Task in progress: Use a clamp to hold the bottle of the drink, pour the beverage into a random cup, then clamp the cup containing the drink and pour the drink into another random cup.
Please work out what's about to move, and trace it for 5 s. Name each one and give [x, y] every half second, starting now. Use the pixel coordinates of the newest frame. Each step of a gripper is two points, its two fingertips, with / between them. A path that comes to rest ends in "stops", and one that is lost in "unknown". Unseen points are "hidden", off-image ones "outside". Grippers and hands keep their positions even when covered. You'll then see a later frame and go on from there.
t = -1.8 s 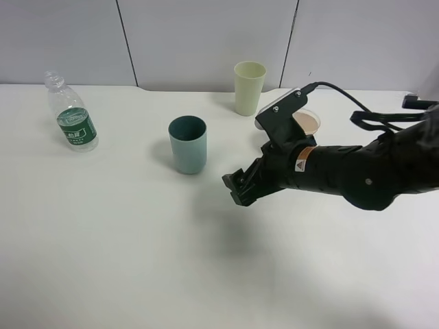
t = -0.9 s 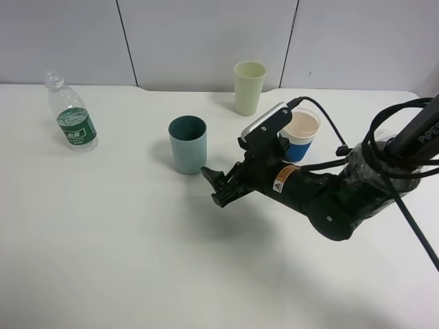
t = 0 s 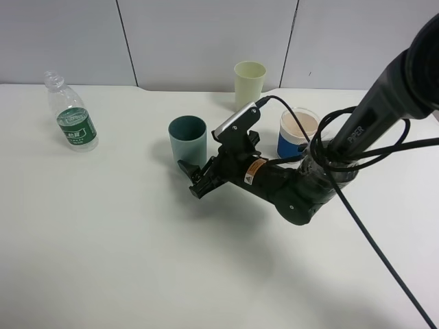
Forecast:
teal plastic cup: [188, 145] [188, 145] [187, 145] [186, 145] [186, 132] [185, 104] [213, 63] [244, 48] [263, 42] [282, 36] [280, 30]
black robot gripper: [178, 162]/[219, 142] [166, 155]/[206, 137] [165, 153]/[202, 137] [165, 151]/[197, 137] [163, 138]/[195, 124] [160, 110]/[194, 97] [184, 66]/[221, 56] [217, 46]/[253, 40] [239, 36]/[272, 34] [260, 25]/[290, 27] [259, 23]/[289, 20]

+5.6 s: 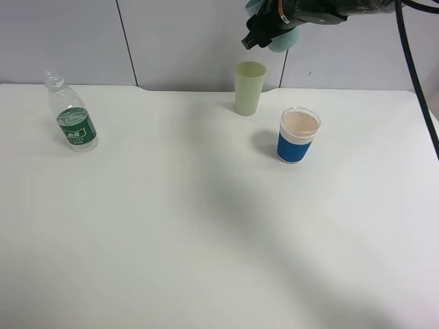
teal plastic cup: [273, 24] [273, 29] [274, 34] [276, 34] [279, 32] [281, 30] [283, 27] [284, 24] [285, 21] [286, 18] [287, 17]
black robot gripper: [250, 23]/[281, 11] [252, 33]/[279, 15] [254, 43]/[278, 19] [258, 46]/[278, 18] [262, 47]/[279, 16] [266, 46]/[279, 13] [268, 44]/[279, 10] [269, 43]/[279, 8] [273, 41]/[278, 5] [278, 40]/[277, 3] [282, 39]/[276, 3]

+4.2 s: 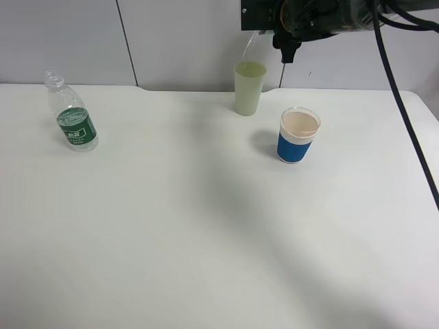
teal plastic cup: [286, 19] [287, 18] [288, 16] [287, 18] [284, 23] [243, 26] [195, 28] [149, 32] [155, 79] [161, 125] [162, 142]
black robot gripper: [276, 40]/[278, 3] [280, 39]/[277, 3] [284, 38]/[276, 2] [281, 39]/[276, 4] [271, 43]/[279, 8] [224, 40]/[243, 12] [170, 36]/[200, 17] [118, 35]/[158, 24] [128, 85]/[162, 71] [138, 136]/[165, 119] [139, 153]/[166, 135]

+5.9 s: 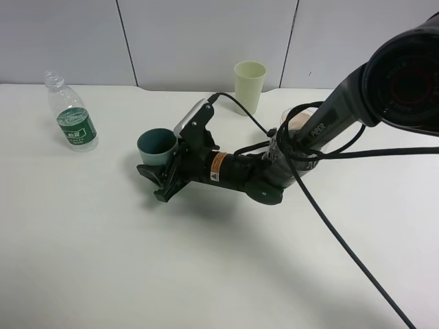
black robot gripper: [137, 168]/[165, 151] [133, 158]/[158, 142] [129, 147]/[152, 132] [186, 110]/[200, 89] [285, 70]/[299, 42] [395, 59]/[417, 24] outside outside outside outside outside

